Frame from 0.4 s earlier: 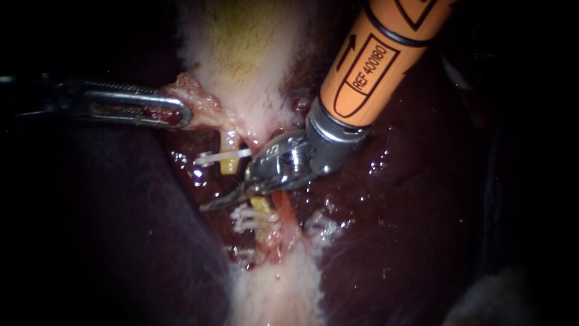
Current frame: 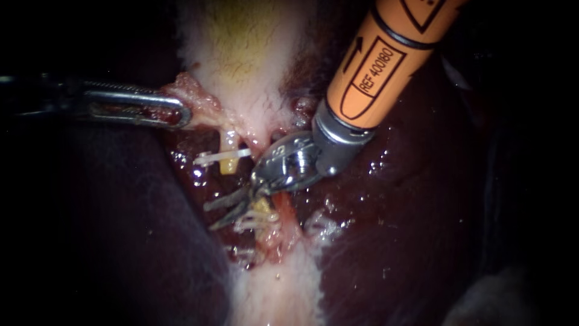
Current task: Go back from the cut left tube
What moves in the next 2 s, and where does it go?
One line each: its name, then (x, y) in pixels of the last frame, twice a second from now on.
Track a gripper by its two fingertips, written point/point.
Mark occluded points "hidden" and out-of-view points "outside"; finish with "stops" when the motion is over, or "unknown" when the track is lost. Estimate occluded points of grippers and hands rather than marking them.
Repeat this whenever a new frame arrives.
right gripper: (204, 207)/(210, 228) (201, 196)/(212, 235) (274, 180)/(279, 231) (316, 172)/(319, 223) (357, 163)/(359, 215)

